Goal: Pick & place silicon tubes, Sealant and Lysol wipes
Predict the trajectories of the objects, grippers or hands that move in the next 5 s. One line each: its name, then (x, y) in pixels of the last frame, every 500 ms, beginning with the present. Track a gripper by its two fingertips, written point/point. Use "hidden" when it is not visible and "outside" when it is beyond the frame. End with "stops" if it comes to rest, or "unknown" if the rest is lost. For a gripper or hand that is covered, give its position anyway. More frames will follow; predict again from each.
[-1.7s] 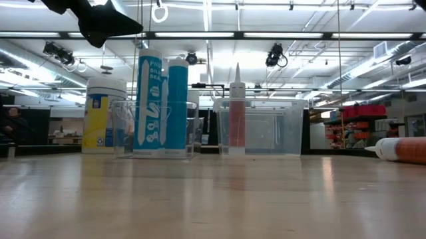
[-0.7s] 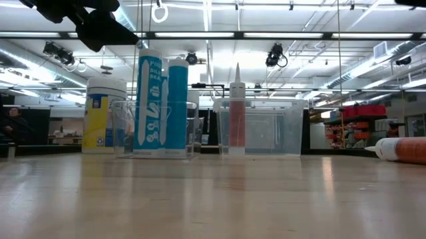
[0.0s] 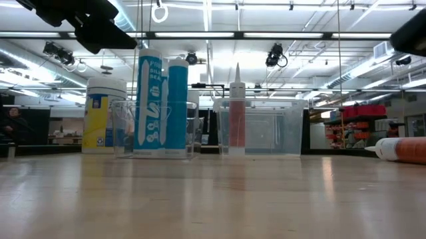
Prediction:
orange sealant tube with white nozzle: hidden hidden hidden hidden hidden hidden (349, 43) (329, 18) hidden hidden hidden
robot's left gripper: (135, 46)/(115, 16) (136, 47)/(119, 19) (137, 48)/(120, 22) (136, 50)/(119, 26) (136, 50)/(119, 26) (136, 50)/(119, 25) (136, 50)/(119, 25) (150, 14)/outside outside outside outside
robot's right gripper: outside outside outside outside outside outside outside (320, 16)/(318, 27) outside outside outside

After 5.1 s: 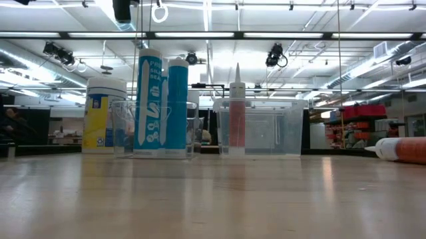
robot's left gripper: outside outside outside/(188, 5) outside outside/(187, 1) outside/(185, 8) outside/(188, 1) outside outside outside outside

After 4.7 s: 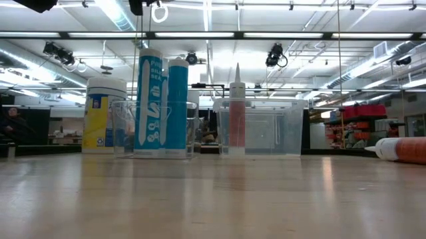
orange sealant tube with white nozzle: hidden hidden (165, 4) (167, 6) (170, 9) (176, 11) (194, 11) (230, 12) (267, 19) (293, 26) (280, 29)
robot's left gripper: outside outside outside outside outside outside outside (186, 0)/outside outside (183, 5)/outside (183, 11)/outside
robot's right gripper: outside outside outside outside outside outside outside outside outside outside (261, 1)/(273, 4)

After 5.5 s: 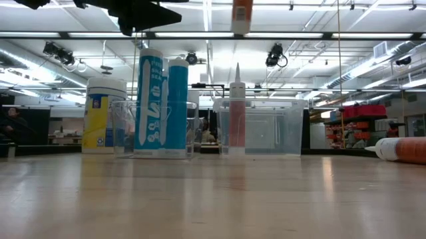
orange sealant tube with white nozzle: (242, 9) (259, 24) (262, 50) (266, 78) (264, 97) (262, 109) (263, 114) stops
robot's left gripper: (182, 18)/outside (183, 18)/outside (183, 18)/(190, 0) (185, 23)/(193, 9) stops
robot's right gripper: outside outside (250, 20)/(257, 26) (257, 51)/(264, 55) (253, 77)/(260, 81) (250, 87)/(258, 90) (254, 89)/(261, 92) (253, 90)/(261, 93) (252, 90)/(261, 95) (251, 94)/(263, 100) (260, 79)/(272, 85)

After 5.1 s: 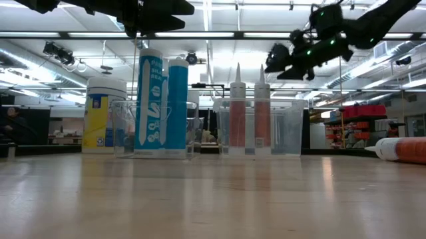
robot's left gripper: (186, 25)/(194, 12) (186, 26)/(194, 13) (185, 28)/(194, 16) (185, 31)/(193, 19) stops
robot's right gripper: (263, 73)/(275, 78) (292, 69)/(306, 74) (346, 99)/(370, 99) (367, 137)/(398, 131) (381, 154)/(408, 140) (381, 164)/(401, 152) (387, 160)/(389, 158) (388, 156)/(388, 156) (357, 125)/(357, 125) (285, 40)/(285, 40) outside

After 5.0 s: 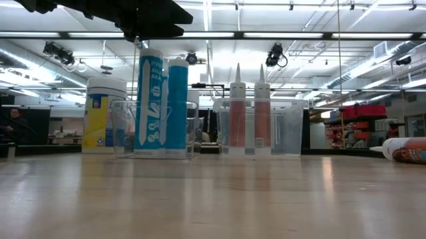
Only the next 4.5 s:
orange sealant tube with white nozzle: (413, 150) (413, 150) (413, 150) (413, 150) (413, 150) (413, 150) (410, 150) (402, 150) (393, 151) (381, 151)
robot's right gripper: outside outside outside (331, 46)/(334, 47) (360, 111)/(380, 105) (383, 144)/(408, 134) (374, 148)/(397, 143) (343, 158)/(362, 160) (313, 116)/(324, 121) (361, 109)/(369, 108)

